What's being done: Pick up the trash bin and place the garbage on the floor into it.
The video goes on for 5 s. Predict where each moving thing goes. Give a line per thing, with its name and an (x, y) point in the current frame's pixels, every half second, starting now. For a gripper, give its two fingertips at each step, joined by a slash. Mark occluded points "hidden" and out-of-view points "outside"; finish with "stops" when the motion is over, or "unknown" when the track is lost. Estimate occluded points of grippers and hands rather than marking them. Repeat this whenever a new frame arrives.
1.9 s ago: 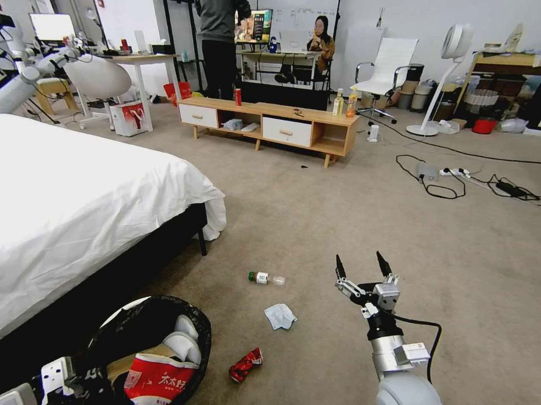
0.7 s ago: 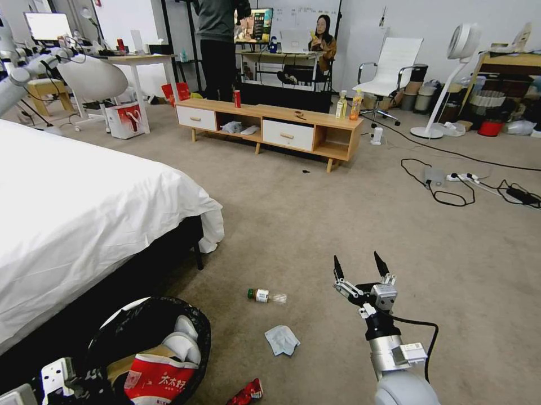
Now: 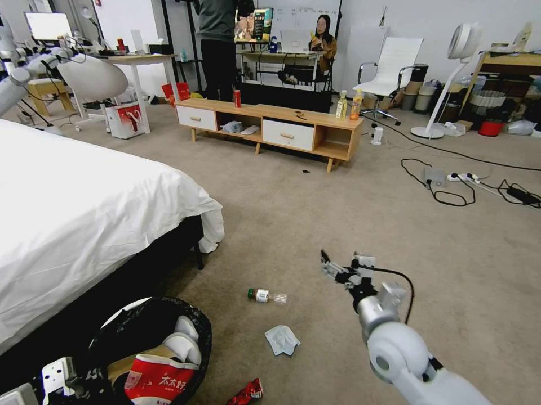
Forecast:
black-lined trash bin: (149, 354) (154, 352) (152, 354) (151, 355) (150, 356) (151, 356) (152, 356) (152, 356) (153, 354) (155, 350) (157, 346)
crumpled pale blue tissue: (282, 340) (282, 340) (282, 340) (282, 340) (282, 340) (283, 339) (284, 338) (284, 339) (281, 330) (277, 280) (241, 232)
robot's left gripper: (100, 365)/(101, 365) (107, 361)/(108, 360) (104, 365)/(105, 364) (104, 367)/(105, 366) (103, 367)/(103, 366) (102, 368)/(103, 367) (104, 367)/(105, 367) (105, 367)/(106, 367) (107, 366)/(108, 365) (109, 356)/(110, 355) (111, 349)/(112, 349)
robot's right gripper: (353, 258)/(321, 254) (319, 301)/(289, 297) (292, 315)/(263, 314) (291, 320)/(263, 320) (302, 331)/(275, 333) (296, 336)/(272, 338) (297, 337)/(278, 339) (289, 341)/(285, 341) (283, 339)/(282, 339) (285, 284)/(285, 284) (243, 227)/(243, 227)

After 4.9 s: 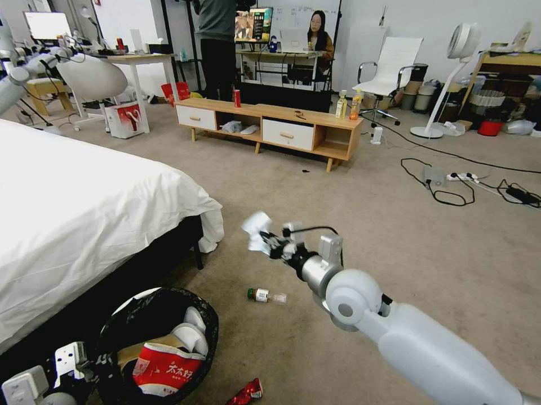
crumpled pale blue tissue: (258, 232) (176, 234) (155, 296) (166, 312) (178, 315) (176, 316) (169, 319) (173, 327) (172, 328) (166, 333) (166, 334)
robot's left gripper: (111, 350)/(112, 350) (111, 345)/(112, 345) (110, 339)/(111, 339) (109, 339)/(110, 339) (112, 342)/(113, 341) (112, 343)/(113, 343) (112, 344)/(113, 343) (112, 344)/(113, 344) (110, 346)/(111, 346) (102, 351)/(102, 351) (104, 353)/(104, 353)
robot's right gripper: (259, 233)/(259, 233) (182, 234)/(182, 234) (158, 307)/(158, 307) (170, 319)/(170, 319) (190, 315)/(190, 316) (179, 319)/(179, 319) (186, 315)/(173, 322) (199, 306)/(165, 324) (204, 276)/(165, 292) (256, 224)/(225, 238) (274, 268)/(255, 302)

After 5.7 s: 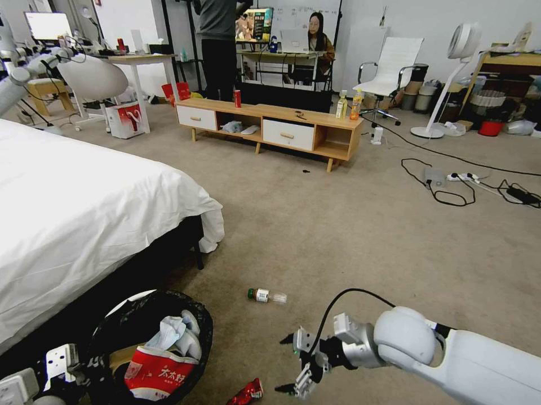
robot's right gripper: (284, 345)/(279, 392) (278, 359)/(269, 403) (277, 347)/(266, 384) (280, 348)/(268, 381) (277, 348)/(266, 382) (269, 349)/(259, 383) (248, 349)/(239, 384) (241, 361)/(232, 399) (246, 372)/outside (257, 369)/(247, 404) (255, 364)/(245, 399)

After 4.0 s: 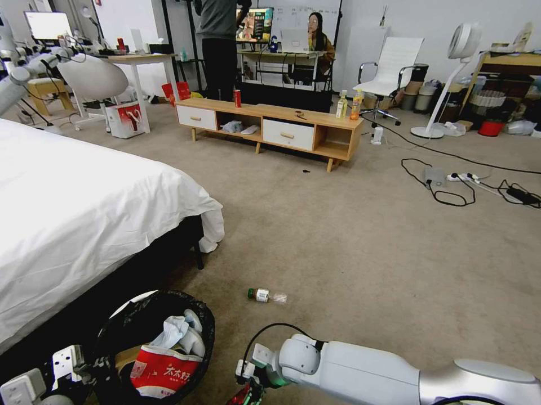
black-lined trash bin: (154, 348) (154, 349) (155, 350) (155, 350) (155, 350) (155, 350) (155, 350) (155, 349) (157, 349) (156, 343) (153, 337)
crumpled pale blue tissue: (171, 333) (172, 334) (172, 335) (173, 335) (172, 335) (172, 335) (172, 335) (172, 334) (174, 334) (172, 326) (171, 318)
crushed red can: (244, 396) (244, 396) (244, 396) (240, 395) (240, 385) (241, 384) (247, 363) (264, 310) (270, 255) (209, 224) (164, 263)
robot's left gripper: (109, 354)/(110, 354) (109, 355)/(110, 355) (110, 356)/(111, 355) (110, 356)/(111, 355) (110, 356)/(111, 355) (110, 356)/(110, 356) (110, 356)/(110, 356) (109, 354)/(110, 353) (112, 354)/(112, 354) (111, 344)/(112, 344) (109, 337)/(110, 336)
robot's right gripper: (246, 372)/outside (257, 369)/(247, 404) (255, 364)/(245, 399) (254, 371)/outside (253, 377)/outside (249, 381)/(244, 397) (252, 376)/(247, 390) (271, 309)/(264, 320) (278, 259)/(270, 269) (218, 230)/(208, 242) (179, 267)/(168, 282)

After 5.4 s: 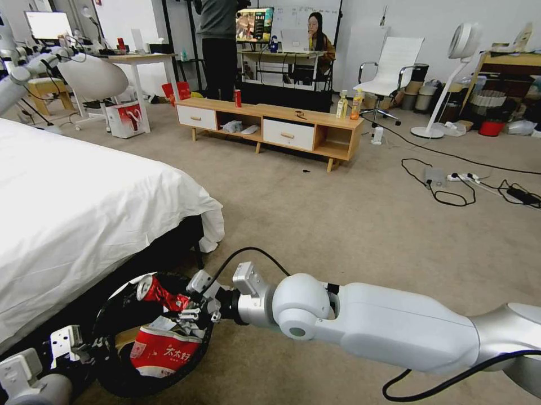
black-lined trash bin: (152, 334) (153, 336) (155, 338) (155, 340) (156, 341) (153, 342) (150, 344) (149, 346) (151, 347) stops
crumpled pale blue tissue: (170, 316) (171, 316) (174, 318) (179, 316) (181, 316) (179, 316) (178, 318) (176, 322) (178, 323) stops
crushed red can: (163, 295) (170, 309) (171, 309) (171, 327) (172, 328) (169, 330) (167, 332) (166, 337) (168, 339) stops
robot's left gripper: (109, 334)/(110, 334) (110, 336)/(111, 336) (111, 338)/(112, 338) (111, 340)/(112, 339) (111, 340)/(111, 340) (109, 341)/(110, 341) (101, 348)/(102, 347) (100, 352)/(101, 352) (103, 353)/(104, 353) (105, 353)/(105, 352) (109, 352)/(110, 351)
robot's right gripper: (177, 299)/(166, 316) (183, 313)/(172, 329) (183, 312)/(172, 327) (189, 303)/(168, 334) (185, 278)/(156, 314) (207, 188)/(170, 206) (338, 150)/(304, 145) (390, 191)/(348, 190) (410, 230)/(364, 231) (401, 247)/(356, 249) (403, 247)/(358, 249)

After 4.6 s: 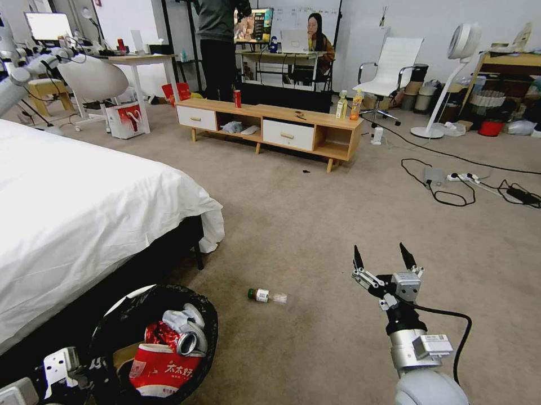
robot's left gripper: (105, 352)/(106, 352) (109, 352)/(110, 351) (109, 352)/(110, 352) (108, 354)/(109, 353) (108, 354)/(109, 354) (108, 355)/(109, 355) (108, 355)/(109, 355) (107, 356)/(108, 356) (116, 348)/(117, 347) (116, 350)/(117, 350) (113, 352)/(114, 352)
robot's right gripper: (401, 248)/(356, 250) (402, 247)/(357, 249) (400, 249)/(356, 252) (397, 250)/(353, 253) (394, 250)/(351, 253) (392, 250)/(349, 254) (388, 249)/(346, 254) (356, 246)/(321, 252) (304, 299)/(274, 313) (286, 326)/(262, 347) (295, 325)/(273, 345)

